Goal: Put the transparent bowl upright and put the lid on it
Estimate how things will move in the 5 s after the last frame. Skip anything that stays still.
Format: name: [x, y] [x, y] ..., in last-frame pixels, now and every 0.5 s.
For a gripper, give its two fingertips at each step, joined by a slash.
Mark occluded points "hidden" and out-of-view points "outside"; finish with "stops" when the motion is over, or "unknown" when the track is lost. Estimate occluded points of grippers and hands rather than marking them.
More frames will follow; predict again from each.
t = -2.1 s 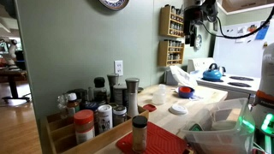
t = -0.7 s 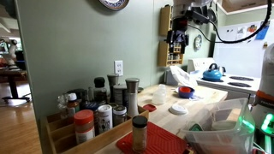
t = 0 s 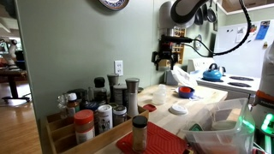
transparent bowl: [159, 98] [159, 98] [159, 98] [159, 98] [159, 98] [159, 98] [160, 97] [162, 97] [168, 91] [172, 89] [172, 92]
gripper: [171, 70]/[158, 71] [173, 74]/[159, 74] [173, 84]/[159, 84] [167, 89]/[154, 88] [166, 92]/[153, 90] [167, 94]/[154, 92] [168, 97]/[154, 94] [168, 95]/[156, 94] [175, 87]/[163, 89] [178, 85]/[166, 87] [178, 90]/[167, 92]

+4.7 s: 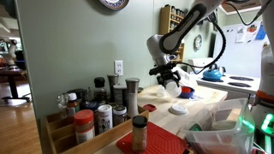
transparent bowl: [173, 89] [171, 93] [170, 98] [171, 100] [171, 100] [171, 100] [171, 100] [167, 94] [158, 91] [155, 94] [154, 96]
gripper: [178, 87]/[167, 89] [178, 90]/[166, 92] [173, 86]/[161, 88] [174, 83]/[161, 86] [175, 87]/[162, 90] [171, 94]/[159, 95] [167, 98]/[163, 99] [162, 94]/[160, 94] [151, 89]/[150, 89] [151, 91]/[147, 91] [155, 83]/[144, 82]

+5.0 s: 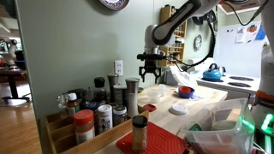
gripper: [155, 83]/[144, 82] [159, 80]/[145, 80] [159, 81]/[146, 82] [167, 85]/[156, 87] [170, 86]/[162, 89] [175, 94]/[168, 98] [181, 101]/[175, 106] [183, 105]/[177, 110] stops

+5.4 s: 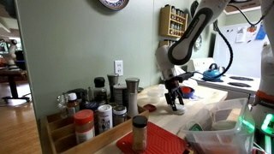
white round lid: [178, 109] [170, 100] [163, 92] [157, 87] [154, 89] stops
gripper: [182, 105]/[175, 110] [178, 91]/[172, 96] [167, 84]/[160, 88] [161, 86]/[154, 89] [158, 87]/[151, 90] [158, 88]/[151, 91] [158, 88]/[152, 91] [159, 87]/[152, 91] [159, 87]/[152, 91] [161, 86]/[154, 90] [161, 85]/[154, 89]

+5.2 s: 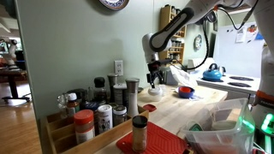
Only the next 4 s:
gripper: [161, 84]/[154, 88] [164, 83]/[156, 87] [166, 83]/[159, 87] [169, 82]/[161, 86] [170, 82]/[162, 86] [169, 82]/[162, 87] [168, 82]/[160, 86] [165, 78]/[157, 82] [161, 69]/[152, 71]

